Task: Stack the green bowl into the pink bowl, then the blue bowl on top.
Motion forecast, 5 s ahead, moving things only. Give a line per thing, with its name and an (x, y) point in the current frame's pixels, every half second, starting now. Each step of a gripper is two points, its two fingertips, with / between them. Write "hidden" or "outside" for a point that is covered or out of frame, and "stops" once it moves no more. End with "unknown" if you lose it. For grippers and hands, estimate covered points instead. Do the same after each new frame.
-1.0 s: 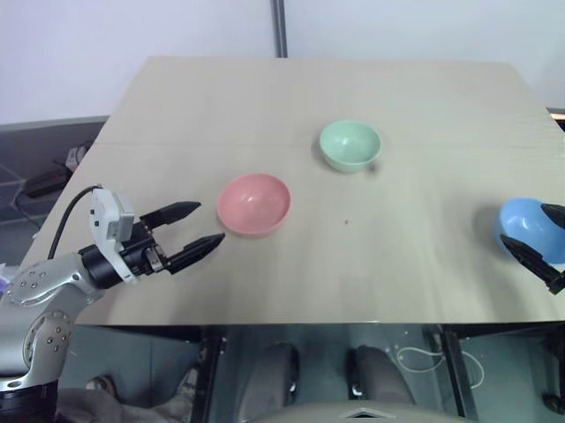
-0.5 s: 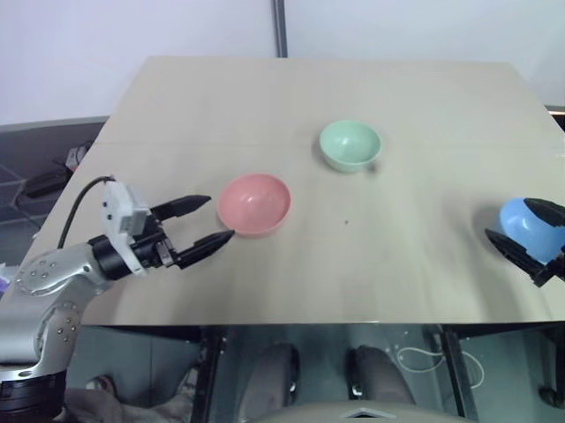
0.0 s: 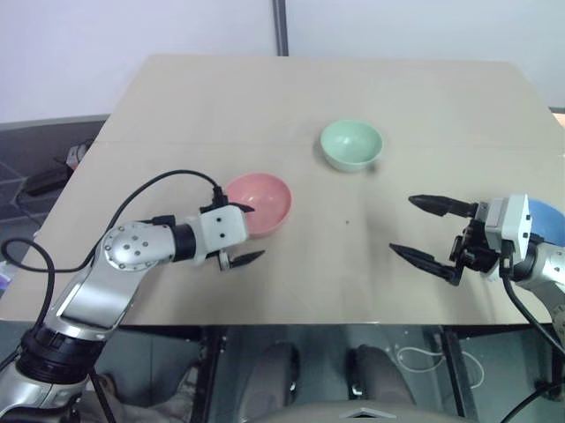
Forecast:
pink bowl: (254, 204) (266, 191) (357, 215) (364, 218) (364, 218) (364, 218) (364, 218) (371, 212) (350, 205) (358, 208) (366, 208)
green bowl: (350, 145) (350, 145) (350, 145) (350, 145) (358, 142) (352, 127) (382, 130) (375, 205) (347, 197) (359, 200) (367, 202)
blue bowl: (532, 230) (532, 230) (532, 230) (532, 230) (532, 230) (532, 230) (532, 230) (531, 226) (526, 222) (532, 216) (417, 183)
left gripper: (255, 209)/(265, 251) (275, 218)/(282, 226) (350, 233)/(343, 250) (299, 142)/(298, 174) (341, 146)/(336, 157) (355, 150)/(350, 159) (362, 164)/(360, 170) (360, 191)/(340, 229) (297, 154)/(309, 199) (283, 173)/(291, 222) (279, 180)/(286, 229)
right gripper: (408, 198)/(389, 245) (415, 203)/(391, 245) (433, 208)/(401, 245) (436, 204)/(403, 238) (472, 196)/(428, 221) (483, 205)/(435, 229) (496, 199)/(445, 222) (508, 203)/(457, 223) (516, 229)/(482, 238) (511, 228)/(495, 234) (409, 204)/(388, 211)

